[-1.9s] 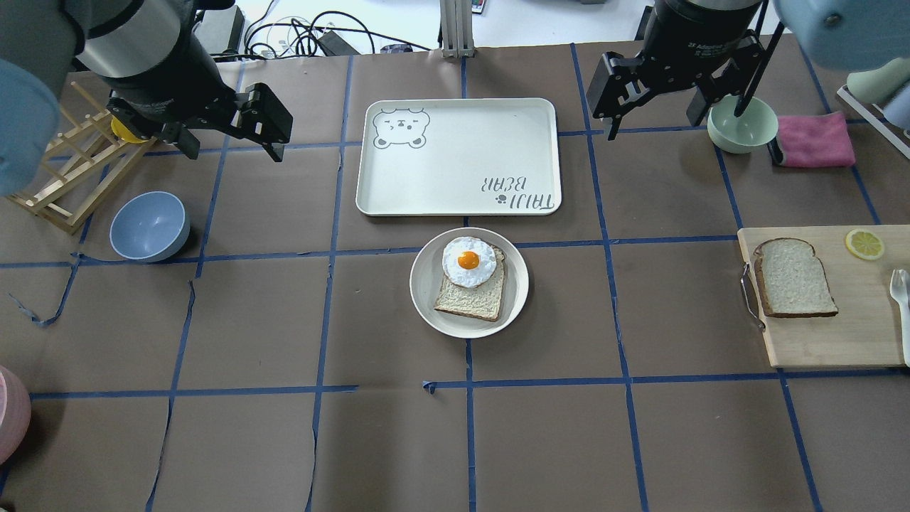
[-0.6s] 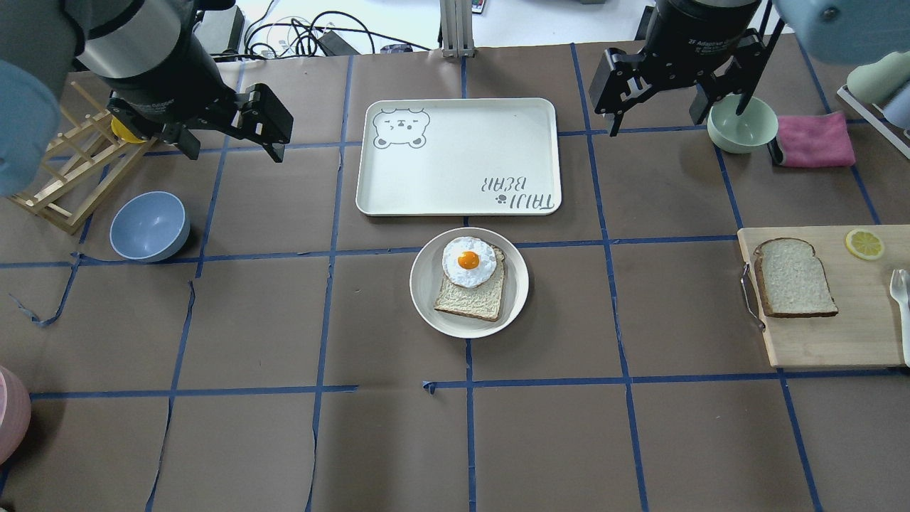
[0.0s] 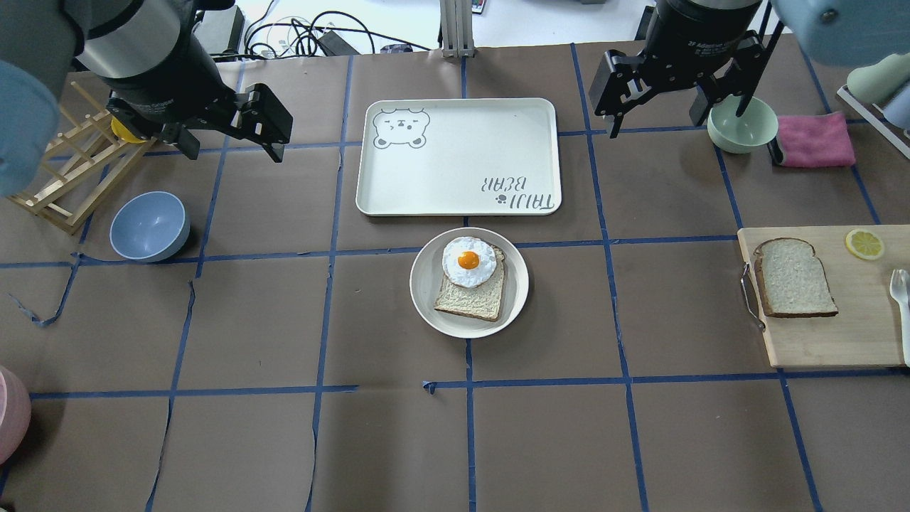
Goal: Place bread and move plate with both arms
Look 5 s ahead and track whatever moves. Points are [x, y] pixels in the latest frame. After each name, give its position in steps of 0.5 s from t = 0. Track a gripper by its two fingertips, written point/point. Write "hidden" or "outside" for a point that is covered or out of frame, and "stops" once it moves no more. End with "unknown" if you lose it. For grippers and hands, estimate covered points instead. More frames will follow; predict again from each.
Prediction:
robot's right gripper: [613, 132]/[690, 122] [613, 132]/[690, 122] [613, 132]/[690, 123] [633, 144]/[709, 134] [716, 203]/[789, 198] [748, 259]/[813, 256] [743, 275]/[803, 272] [742, 277]/[797, 273] [749, 280]/[790, 277] [751, 283]/[788, 280] [765, 284]/[784, 282]

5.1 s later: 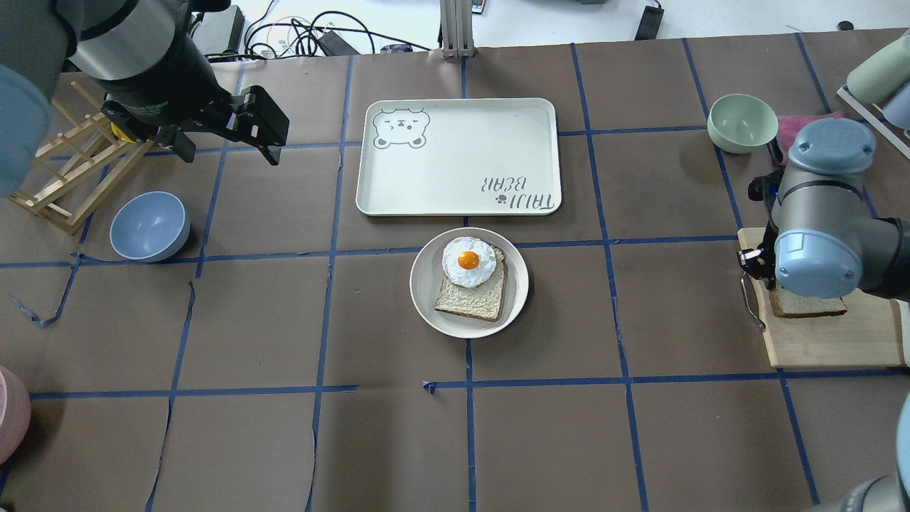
plain bread slice: [805, 277] [806, 275] [782, 256] [717, 223] [591, 224] [530, 244] [478, 266] [475, 272] [475, 276] [467, 284] [469, 288]
robot's left gripper: [196, 156]/[274, 157] [199, 169]/[276, 169] [198, 169]/[275, 170] [195, 170]/[273, 171] [194, 170]/[272, 171] [194, 169]/[272, 170] [195, 170]/[273, 171] [195, 170]/[273, 171] [194, 169]/[272, 170] [196, 167]/[273, 168] [206, 174]/[281, 175]
robot's right gripper: [766, 284]/[783, 282] [776, 280]/[780, 279] [763, 261]/[768, 261] [694, 220]/[698, 219] [568, 211]/[572, 211] [474, 242]/[477, 242] [455, 256]/[458, 257] [454, 260]/[457, 261] [454, 264]/[457, 265] [442, 273]/[445, 274] [441, 275]/[451, 278]

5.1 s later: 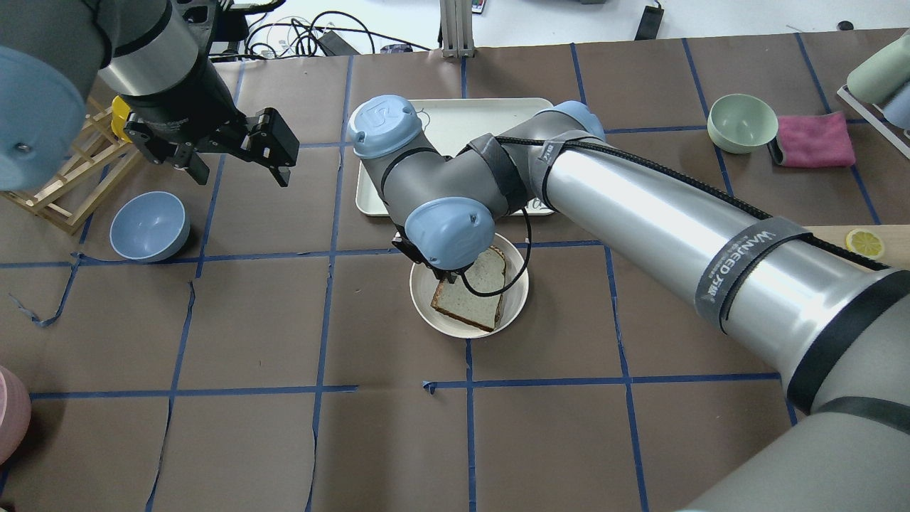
plain bread slice: [469, 289] [467, 288] [465, 287] [465, 287] [465, 288] [463, 290] [462, 293] [453, 252] [443, 198] [435, 157] [434, 156]
round white plate: [469, 282] [469, 282] [469, 282] [469, 282] [469, 282] [469, 284] [469, 286] [460, 247] [452, 197] [445, 159] [442, 158]
bread slice with egg topping: [472, 284] [472, 284] [472, 284] [472, 284] [472, 285] [472, 287] [472, 290] [463, 250] [453, 199] [445, 160] [442, 158]
robot's left gripper: [209, 178]/[283, 179] [226, 184]/[295, 182] [264, 213]/[323, 202] [324, 259]/[374, 246] [367, 285]/[412, 272] [392, 298]/[422, 290] [414, 298]/[416, 297] [404, 280]/[406, 279] [398, 213]/[400, 212] [395, 173]/[397, 172] [395, 175]/[397, 174]
robot's right gripper: [442, 275]/[453, 278] [433, 257]/[457, 265] [450, 193]/[502, 208] [559, 138]/[623, 137] [624, 139]/[698, 127] [629, 130]/[704, 114] [620, 137]/[695, 115] [614, 149]/[690, 133] [605, 147]/[681, 135] [611, 146]/[687, 135] [613, 147]/[689, 135]

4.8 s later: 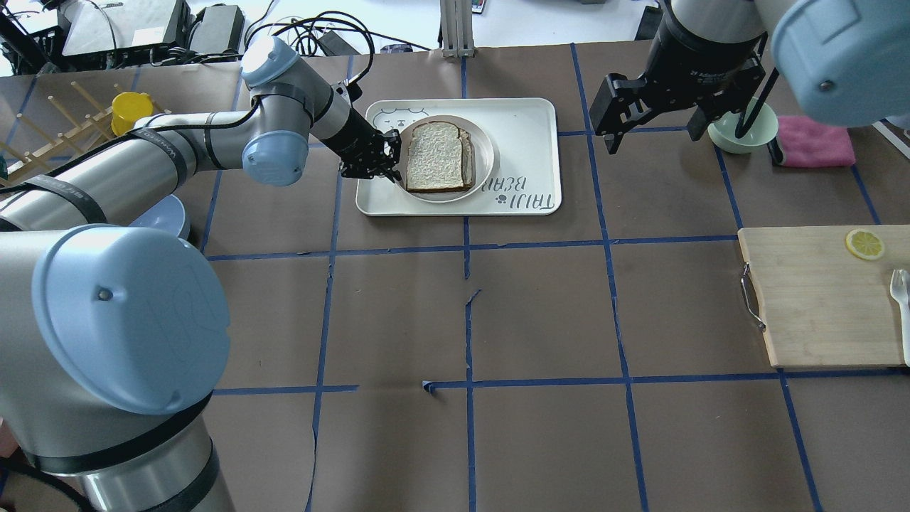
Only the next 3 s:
robot's left gripper: [395, 177]/[397, 176] [387, 170]/[400, 162] [338, 175]/[387, 149] [262, 204]/[330, 184] [206, 191]/[283, 186] [201, 170]/[277, 164] [200, 163]/[276, 157]

